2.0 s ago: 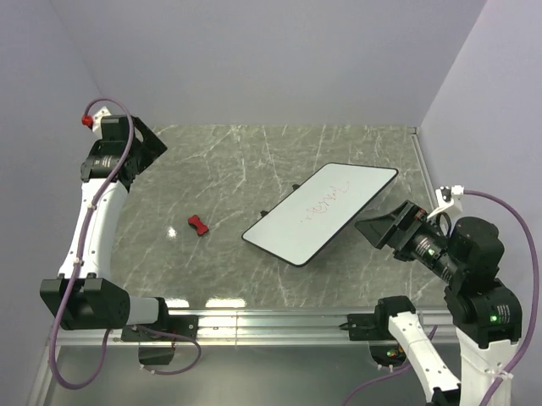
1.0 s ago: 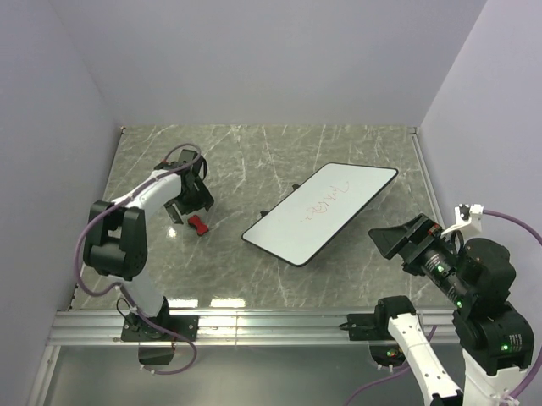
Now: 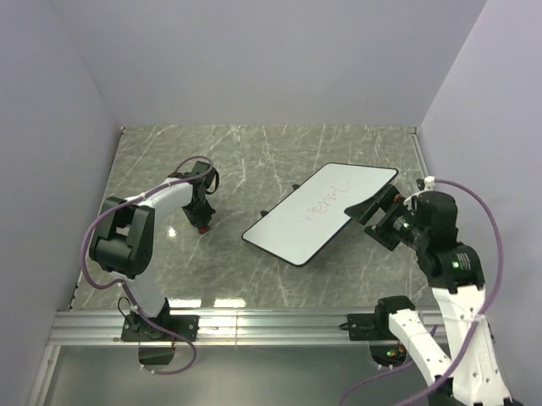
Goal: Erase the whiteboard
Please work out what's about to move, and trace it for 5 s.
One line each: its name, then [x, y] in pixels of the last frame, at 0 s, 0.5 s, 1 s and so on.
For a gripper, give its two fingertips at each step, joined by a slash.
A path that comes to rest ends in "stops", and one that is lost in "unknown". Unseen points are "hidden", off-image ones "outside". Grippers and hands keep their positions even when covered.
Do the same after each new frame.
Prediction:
red bone-shaped eraser: [201, 225] [201, 224] [203, 213] [212, 194] [261, 163] [292, 190] [274, 183] [271, 181] [289, 183] [263, 168] [292, 164]
black-framed whiteboard: [318, 211] [318, 211] [313, 208] [295, 197] [284, 191] stops
robot's left gripper: [203, 226]/[203, 226] [202, 225]/[203, 225] [204, 215]/[204, 215] [213, 195]/[214, 195] [262, 169]/[263, 169] [290, 196]/[291, 196] [275, 190]/[275, 190] [267, 188]/[268, 188] [290, 190]/[291, 190] [265, 173]/[265, 173] [290, 170]/[290, 171]
robot's right gripper: [346, 209]/[364, 227] [340, 200]/[355, 217] [334, 208]/[338, 212] [313, 189]/[313, 189] [302, 182]/[302, 182] [300, 181]/[300, 181] stops

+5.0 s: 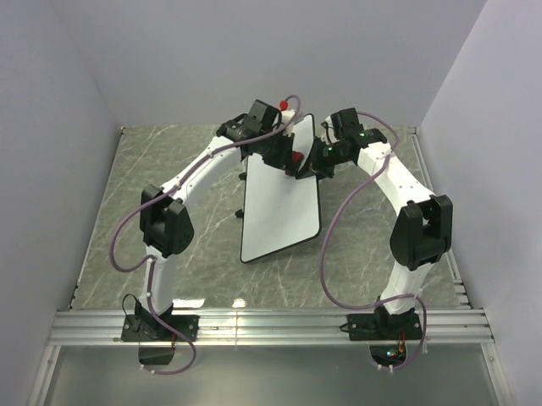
red bone-shaped eraser: [294, 163] [274, 151] [276, 156] [283, 154] [263, 152] [269, 170] [271, 216] [277, 212] [223, 203] [188, 221] [190, 229]
robot's left gripper: [293, 170]/[294, 170] [275, 158]/[275, 158] [258, 166]/[258, 166] [289, 159]/[289, 159] [258, 158]/[258, 158] [273, 179]/[274, 179] [269, 223]/[270, 223] [276, 217]/[276, 217] [226, 216]/[227, 216] [184, 215]/[184, 215] [165, 231]/[192, 219]

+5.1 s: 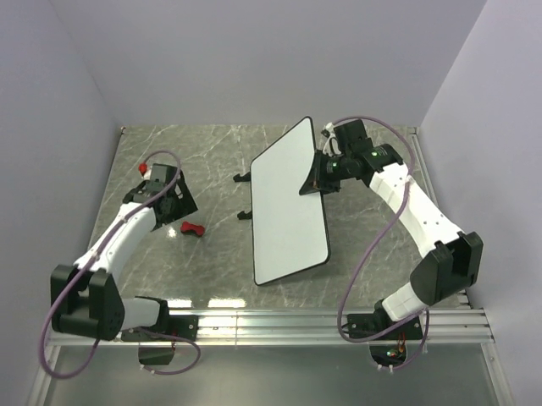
black-framed whiteboard: [290, 205] [293, 206] [290, 199] [283, 181] [278, 169] [278, 175] [284, 178] [296, 184] [307, 190] [310, 196] [313, 203]
robot's left gripper: [162, 223]/[190, 211] [137, 168]/[167, 151] [134, 158]/[165, 140] [137, 173]/[167, 156] [141, 180]/[171, 163] [148, 182]/[178, 166] [155, 174]/[184, 160] [155, 166]/[185, 153] [157, 175]/[187, 163] [161, 181]/[190, 169] [167, 180]/[196, 170]
robot's right gripper: [302, 192]/[302, 192] [309, 192]/[309, 192] [302, 186]/[302, 186] [296, 171]/[296, 171] [293, 150]/[293, 150] [288, 159]/[288, 159] [282, 160]/[297, 168] [298, 160]/[319, 171] [309, 166]/[331, 176] [320, 191]/[343, 201] [328, 192]/[354, 201]

